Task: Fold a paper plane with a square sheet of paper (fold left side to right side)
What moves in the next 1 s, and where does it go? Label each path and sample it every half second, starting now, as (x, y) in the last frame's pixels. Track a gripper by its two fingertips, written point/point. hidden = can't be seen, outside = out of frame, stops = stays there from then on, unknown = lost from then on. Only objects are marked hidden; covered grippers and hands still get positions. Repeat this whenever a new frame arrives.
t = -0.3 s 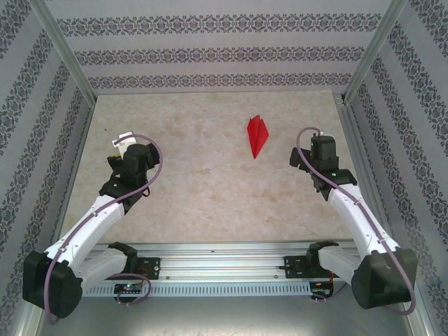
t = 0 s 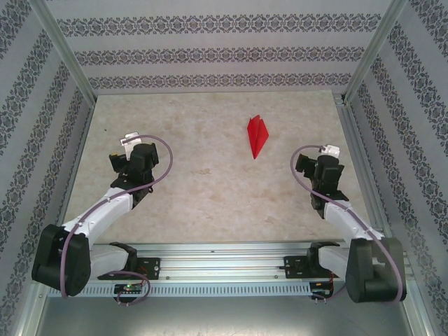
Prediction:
robot's left gripper: (119, 154)/(145, 146) (128, 157)/(154, 156) (128, 156)/(153, 156)
robot's right gripper: (305, 155)/(329, 162) (298, 148)/(322, 152) (300, 144)/(324, 148)

